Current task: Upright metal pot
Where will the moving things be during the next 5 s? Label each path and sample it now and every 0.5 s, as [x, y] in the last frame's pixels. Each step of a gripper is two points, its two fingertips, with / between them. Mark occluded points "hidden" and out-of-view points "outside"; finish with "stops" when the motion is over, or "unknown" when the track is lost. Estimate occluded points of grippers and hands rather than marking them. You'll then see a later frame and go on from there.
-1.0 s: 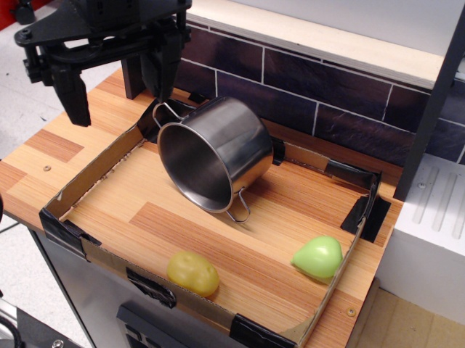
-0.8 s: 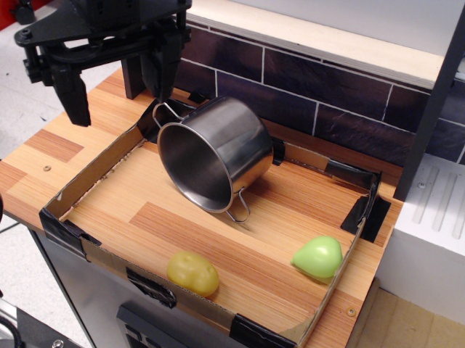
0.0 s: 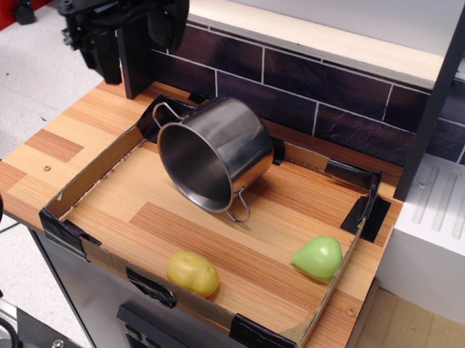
metal pot: [215, 154] [215, 154] [215, 154] [215, 154] [215, 154] [215, 154] [215, 154] [218, 145] [218, 147] [199, 149] [195, 153]
black robot gripper: [113, 82]/[171, 51] [128, 67]/[165, 36] [133, 76]/[155, 48] [133, 91]/[149, 67] [135, 109]/[152, 86] [141, 120]/[158, 99] [147, 127]/[163, 106] [151, 136]/[160, 123] [150, 138]/[158, 128] [130, 125]/[139, 117] [131, 124]/[140, 117]

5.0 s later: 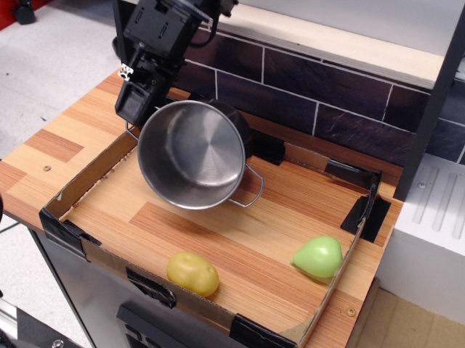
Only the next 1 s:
metal pot: [195, 153] [195, 144] [201, 131]
black robot gripper: [131, 124]/[140, 117] [127, 117]/[143, 111] [126, 106]/[153, 101]

